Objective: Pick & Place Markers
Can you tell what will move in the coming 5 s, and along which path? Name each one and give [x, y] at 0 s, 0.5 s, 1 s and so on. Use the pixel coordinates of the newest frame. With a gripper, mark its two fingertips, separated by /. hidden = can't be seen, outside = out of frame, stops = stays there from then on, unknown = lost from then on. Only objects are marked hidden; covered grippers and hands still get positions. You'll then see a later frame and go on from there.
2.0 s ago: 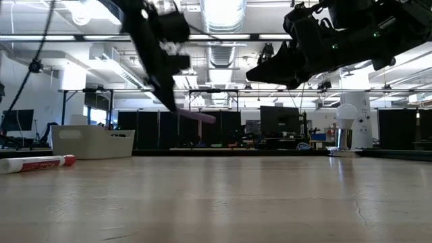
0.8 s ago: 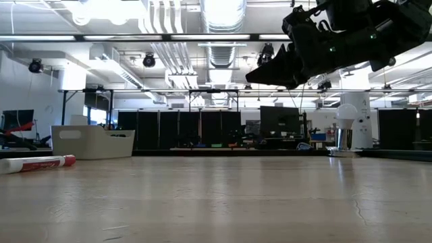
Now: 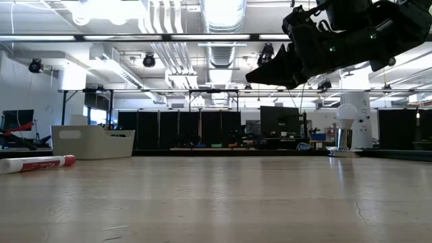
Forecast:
red and white marker: [36, 163] [36, 163] [36, 163] [36, 163] [35, 163] [34, 163] [107, 123] [174, 66] [187, 35] [200, 35] [220, 48]
robot's left gripper: outside outside [15, 32]/[11, 29] [55, 127]/[55, 127] [47, 143]/[52, 146] [45, 165]/[50, 168] [104, 139]/[106, 140] [181, 31]/[180, 27] [190, 25]/[188, 20] [191, 16]/[189, 11] [180, 15]/[177, 6]
robot's right gripper: [245, 78]/[246, 79] [245, 78]/[245, 79] [245, 78]/[246, 80] [246, 83]/[247, 84] [247, 84]/[247, 85] [247, 86]/[248, 87] [247, 85]/[248, 86] [235, 77]/[236, 79] [191, 28]/[193, 43] [173, 26]/[176, 37] [196, 46]/[197, 50]

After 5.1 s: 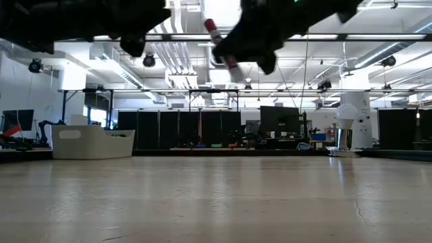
red and white marker: [224, 51] [350, 60] [429, 41] hidden hidden hidden hidden hidden hidden hidden hidden
robot's left gripper: [171, 14]/[167, 6] [127, 24]/[125, 22] [118, 22]/[118, 22] [110, 24]/[110, 24] [101, 35]/[101, 35] [102, 45]/[102, 45] [102, 46]/[102, 46] [107, 55]/[107, 55] [115, 53]/[115, 53] [116, 77]/[116, 77] [116, 73]/[116, 73]
robot's right gripper: [209, 51]/[210, 55] [348, 73]/[350, 76] outside outside outside outside [272, 49]/[272, 49] [249, 69]/[249, 69] [291, 51]/[291, 51] [315, 66]/[315, 66] [323, 58]/[323, 58]

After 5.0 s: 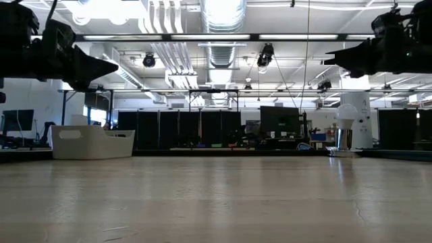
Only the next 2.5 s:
robot's left gripper: [116, 73]/[116, 73] [116, 83]/[116, 83] stops
robot's right gripper: [323, 58]/[323, 58] [327, 64]/[327, 64] [328, 70]/[328, 70] [328, 76]/[328, 76] stops

